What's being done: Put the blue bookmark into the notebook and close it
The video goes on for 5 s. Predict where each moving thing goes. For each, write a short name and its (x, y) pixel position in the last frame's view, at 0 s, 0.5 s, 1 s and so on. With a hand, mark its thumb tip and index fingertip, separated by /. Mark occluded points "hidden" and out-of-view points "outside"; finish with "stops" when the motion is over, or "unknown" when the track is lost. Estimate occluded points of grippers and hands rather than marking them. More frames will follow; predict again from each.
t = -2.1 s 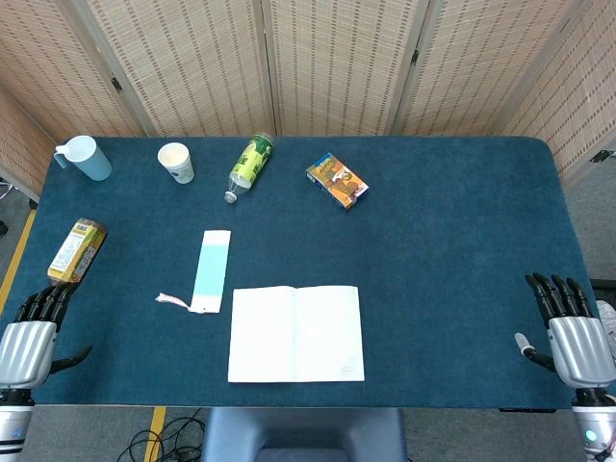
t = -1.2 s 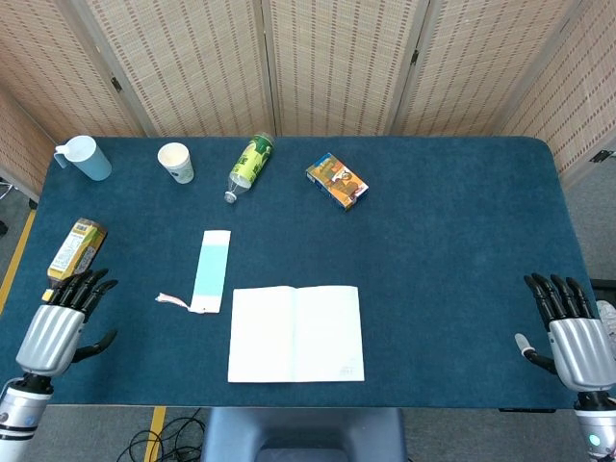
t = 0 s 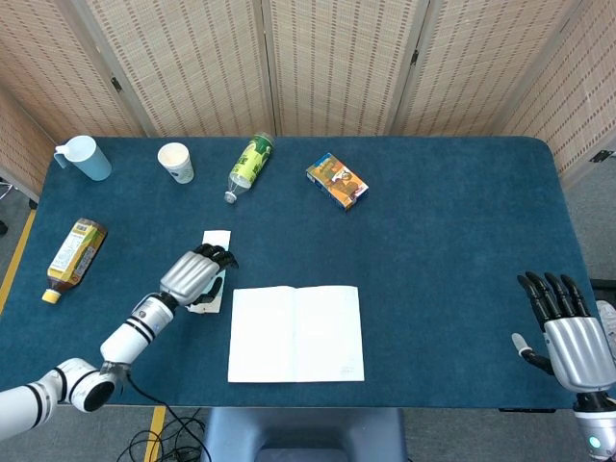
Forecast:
light blue bookmark with tassel: (211, 271) (211, 271) (210, 271) (204, 273) (192, 278) (190, 279) (190, 279) (196, 277) (207, 271) stops
left robot hand: (220, 278)/(238, 267) (227, 284)/(238, 258) (229, 283)/(240, 254) (214, 279)/(224, 253) (190, 282)/(198, 255) (179, 304)/(193, 259) (177, 311)/(197, 267) (196, 308)/(219, 265) (222, 296)/(245, 251) (214, 284)/(233, 244) (203, 280)/(218, 249)
right robot hand: (514, 335)/(518, 275) (514, 333)/(519, 275) (516, 332)/(522, 273) (517, 331)/(523, 272) (514, 329)/(519, 271) (509, 329)/(512, 270) (509, 329)/(513, 271) (513, 331)/(518, 272) (520, 333)/(527, 275) (523, 334)/(531, 276) (524, 335)/(533, 276)

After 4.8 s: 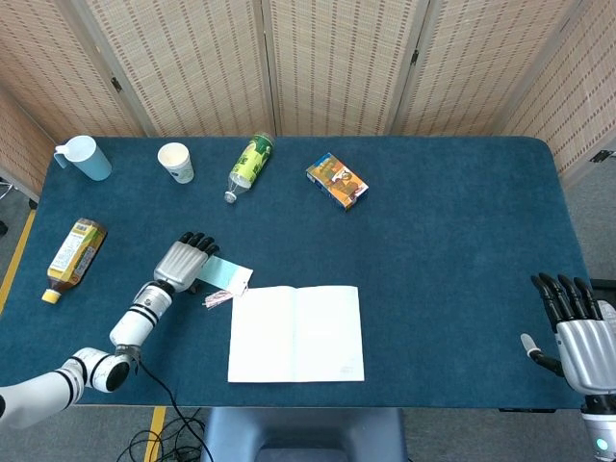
light blue bookmark with tassel: (209, 269) (209, 269) (209, 269) (209, 269) (211, 269) (212, 264) (239, 307) (272, 366) (301, 366) (315, 353) (320, 334)
left robot hand: (202, 282)/(218, 249) (204, 278)/(217, 247) (204, 278)/(216, 247) (204, 278)/(215, 248) (204, 278)/(215, 249) (202, 274)/(215, 243) (226, 310)/(246, 282) (262, 360)/(286, 340) (293, 359)/(317, 344) (312, 349)/(334, 337) (320, 340)/(340, 327)

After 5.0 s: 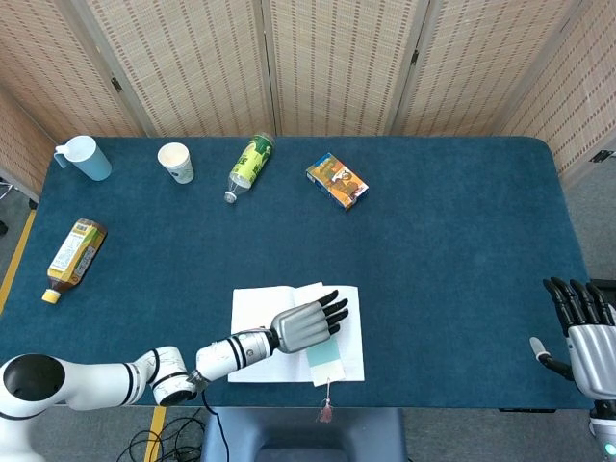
light blue bookmark with tassel: (320, 334) (305, 332) (310, 334) stops
left robot hand: (320, 340)/(340, 327) (308, 337)/(326, 325) (312, 337)/(332, 325) (302, 321)/(324, 309) (284, 317)/(302, 305) (284, 317)/(298, 306) (288, 314)/(301, 303) (292, 313)/(306, 302) (283, 305)/(299, 292) (262, 313)/(282, 299) (251, 342)/(274, 326)

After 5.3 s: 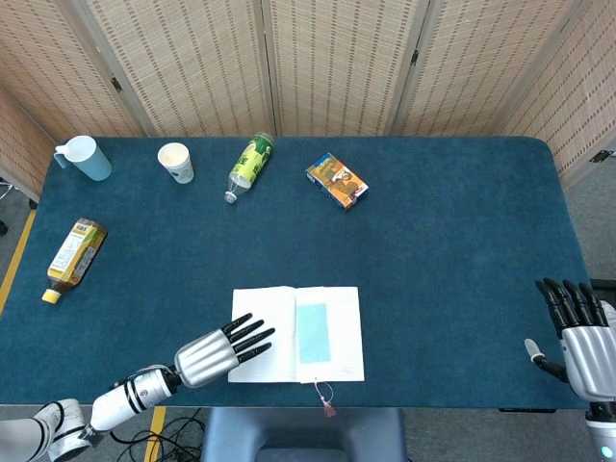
light blue bookmark with tassel: (313, 334) (313, 334) (317, 333) (325, 330) (332, 325) (331, 324) (324, 326) (311, 329) stops
white notebook with yellow spine: (295, 334) (295, 334) (299, 334) (309, 332) (319, 326) (323, 322) (319, 322) (308, 324) (319, 327) (325, 326) (325, 327)
left robot hand: (245, 361)/(271, 345) (240, 364)/(266, 347) (249, 368)/(275, 351) (260, 374)/(286, 353) (270, 372)/(295, 350) (280, 362)/(297, 346) (276, 355)/(288, 343) (264, 352)/(277, 340) (285, 357)/(301, 347) (311, 350)/(340, 335) (265, 324)/(284, 293)
right robot hand: (527, 340)/(536, 281) (525, 339)/(533, 281) (526, 341)/(536, 282) (530, 341)/(541, 283) (533, 341)/(545, 282) (534, 340)/(547, 282) (531, 339)/(543, 281) (530, 340)/(540, 281) (533, 342)/(546, 283) (537, 344)/(552, 285) (539, 339)/(551, 281)

